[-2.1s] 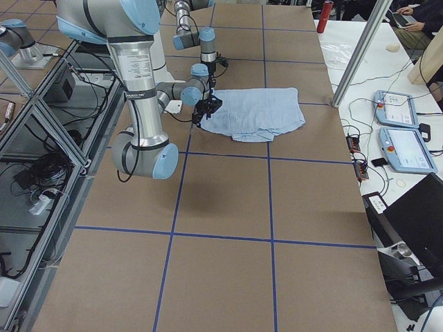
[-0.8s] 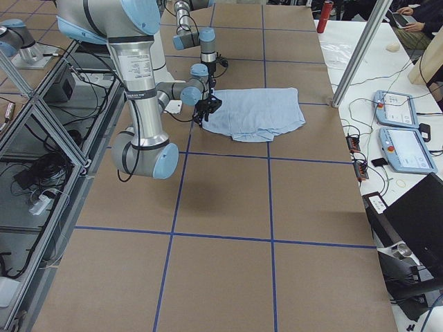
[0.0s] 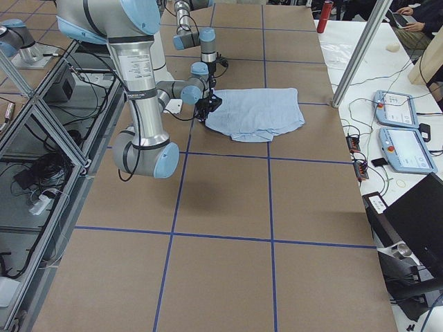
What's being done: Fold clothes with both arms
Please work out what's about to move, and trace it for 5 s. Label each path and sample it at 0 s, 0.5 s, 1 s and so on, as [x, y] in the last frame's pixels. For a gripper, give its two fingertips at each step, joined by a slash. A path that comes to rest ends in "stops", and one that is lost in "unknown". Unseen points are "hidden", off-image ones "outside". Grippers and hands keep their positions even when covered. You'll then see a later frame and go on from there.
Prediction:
light blue shirt: [253, 113] [253, 113] [247, 112] [239, 110] [231, 109] [234, 110] [238, 111] [241, 111] [243, 111] stops
robot's left gripper: [211, 94]/[211, 94] [210, 92]/[211, 92] [206, 83]/[206, 84] [194, 76]/[194, 76] [188, 68]/[188, 68] [204, 70]/[204, 70] [229, 72]/[230, 72] [245, 77]/[245, 77] [253, 77]/[253, 77] [257, 81]/[258, 81] [259, 84]/[259, 84]
robot's right gripper: [204, 122]/[204, 123] [206, 117]/[205, 118] [204, 111]/[204, 111] [191, 98]/[191, 98] [183, 91]/[183, 91] [203, 96]/[203, 96] [227, 97]/[227, 98] [245, 99]/[245, 99] [256, 101]/[256, 102] [263, 105]/[263, 105] [266, 109]/[265, 109]

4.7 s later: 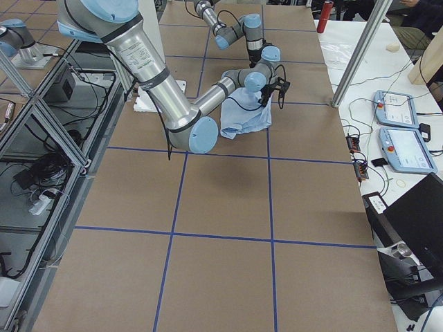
robot's left gripper: [258, 83]/[259, 83] [259, 84]/[259, 84] [262, 80]/[266, 82] [268, 70]/[276, 75] [272, 46]/[276, 52] [278, 17]/[277, 25] outside/[266, 5] outside/[260, 4] outside/[252, 3] outside/[247, 0] outside
robot's right gripper: [264, 106]/[264, 107] [266, 110]/[266, 110] [270, 107]/[265, 115] [279, 107]/[272, 120] [294, 139]/[293, 155] [287, 185]/[292, 204] [266, 216]/[272, 239] [247, 228]/[250, 254] [247, 223]/[246, 249] [251, 218]/[249, 243] [252, 218]/[250, 243]

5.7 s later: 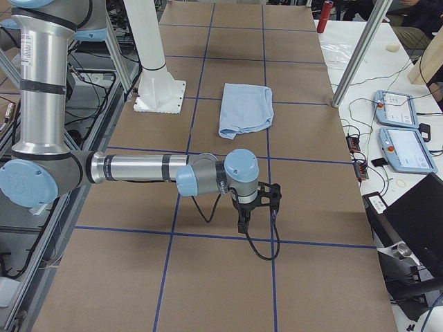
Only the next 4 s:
robot's right gripper: [248, 204]/[245, 229] [241, 198]/[237, 221] [241, 198]/[237, 222] [238, 198]/[234, 222] [229, 195]/[227, 218] [226, 196]/[225, 220] [225, 198]/[223, 222] [225, 200]/[223, 224] [226, 201]/[225, 225]

